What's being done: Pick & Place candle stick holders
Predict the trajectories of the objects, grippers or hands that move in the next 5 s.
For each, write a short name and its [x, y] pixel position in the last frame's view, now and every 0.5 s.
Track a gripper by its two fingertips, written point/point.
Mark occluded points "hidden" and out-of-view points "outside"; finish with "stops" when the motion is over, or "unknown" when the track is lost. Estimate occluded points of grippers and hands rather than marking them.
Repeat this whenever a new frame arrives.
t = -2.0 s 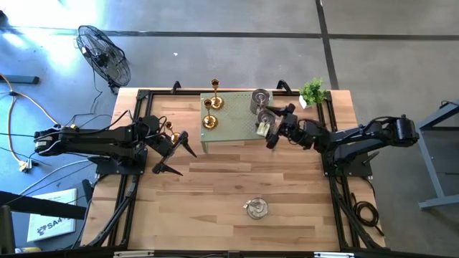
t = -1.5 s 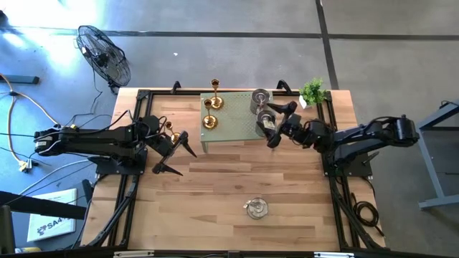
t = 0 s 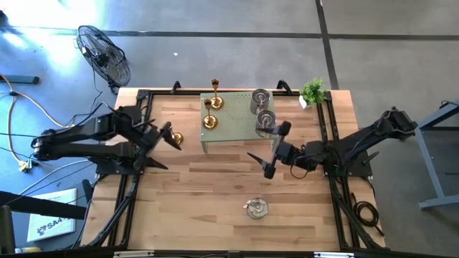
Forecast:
robot's left gripper: [182, 151]/[169, 169] [167, 137]/[166, 155] [162, 123]/[166, 141] [168, 117]/[170, 137] [164, 112]/[166, 131] [167, 115]/[169, 131] [167, 117]/[170, 132] [163, 113]/[169, 128] [164, 116]/[171, 130] stops

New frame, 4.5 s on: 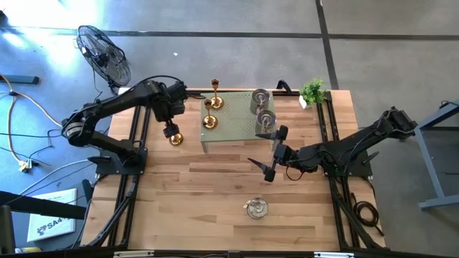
gold candlestick holder: [174, 134] [174, 134] [171, 135] [168, 137] [168, 140] [175, 152] [179, 163] [191, 165] [205, 152] [212, 137] [219, 128]
robot's left gripper: [166, 118]/[173, 132] [166, 118]/[172, 131] [167, 122]/[171, 128] [165, 122]/[168, 127] [162, 127]/[164, 133] [172, 133]/[173, 140] [171, 150]/[172, 157] [182, 153]/[182, 160] [198, 142]/[197, 150] [200, 122]/[200, 129] [211, 115]/[210, 123]
robot's right gripper: [248, 158]/[255, 136] [248, 158]/[255, 136] [248, 158]/[255, 136] [248, 158]/[255, 136] [249, 167]/[254, 143] [253, 173]/[259, 149] [256, 176]/[262, 152] [256, 177]/[263, 152] [261, 180]/[268, 156] stops

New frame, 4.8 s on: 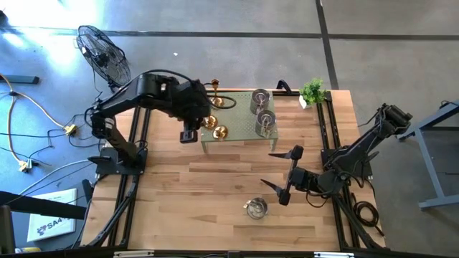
robot's left gripper: [203, 117]/[203, 125] [213, 113]/[213, 121] stops

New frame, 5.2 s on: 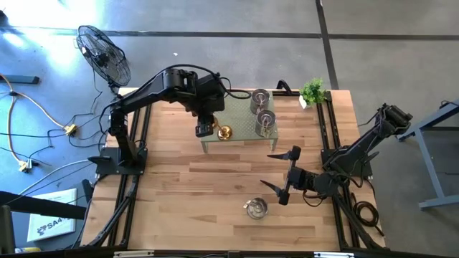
robot's right gripper: [260, 180]/[267, 157] [260, 180]/[267, 157] [260, 180]/[267, 157] [260, 180]/[267, 157] [260, 180]/[267, 157] [260, 180]/[267, 157] [254, 171]/[261, 149] [251, 177]/[255, 154] [248, 165]/[255, 144] stops

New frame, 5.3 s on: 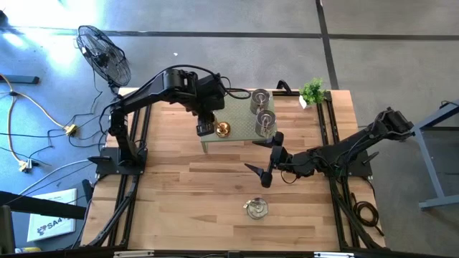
robot's left gripper: [212, 112]/[213, 120] [212, 113]/[213, 121] [212, 111]/[213, 118] [212, 110]/[213, 121] [212, 109]/[214, 128] [215, 123]/[213, 143] [210, 148]/[202, 171] [197, 144]/[191, 168] [188, 149]/[183, 171] [189, 162]/[182, 182] [190, 162]/[183, 182]
robot's right gripper: [245, 163]/[252, 143] [245, 163]/[252, 143] [245, 164]/[252, 143] [245, 164]/[252, 144] [245, 165]/[252, 144] [245, 170]/[250, 148] [254, 181]/[258, 158] [260, 193]/[264, 171] [255, 212]/[262, 191] [259, 210]/[270, 192] [252, 218]/[262, 200]

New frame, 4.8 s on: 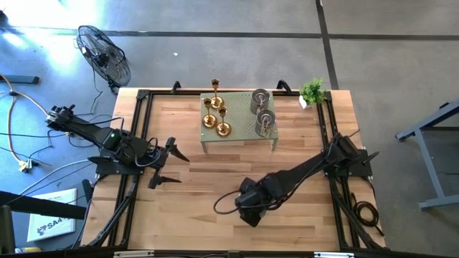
robot's left gripper: [190, 162]/[182, 182] [191, 166]/[182, 186] [192, 170]/[182, 189] [191, 171]/[182, 189] [191, 171]/[182, 190] [191, 171]/[182, 190] [191, 171]/[182, 190] [192, 162]/[185, 182] [179, 148]/[173, 168] [186, 147]/[182, 165] [187, 156]/[180, 173]
robot's right gripper: [251, 212]/[263, 195] [253, 217]/[264, 199] [252, 219]/[262, 201] [255, 217]/[265, 199] [253, 217]/[263, 200] [249, 212]/[259, 197] [250, 211]/[258, 197] [246, 201]/[255, 184] [243, 185]/[253, 167] [240, 174]/[249, 156] [236, 151]/[246, 133]

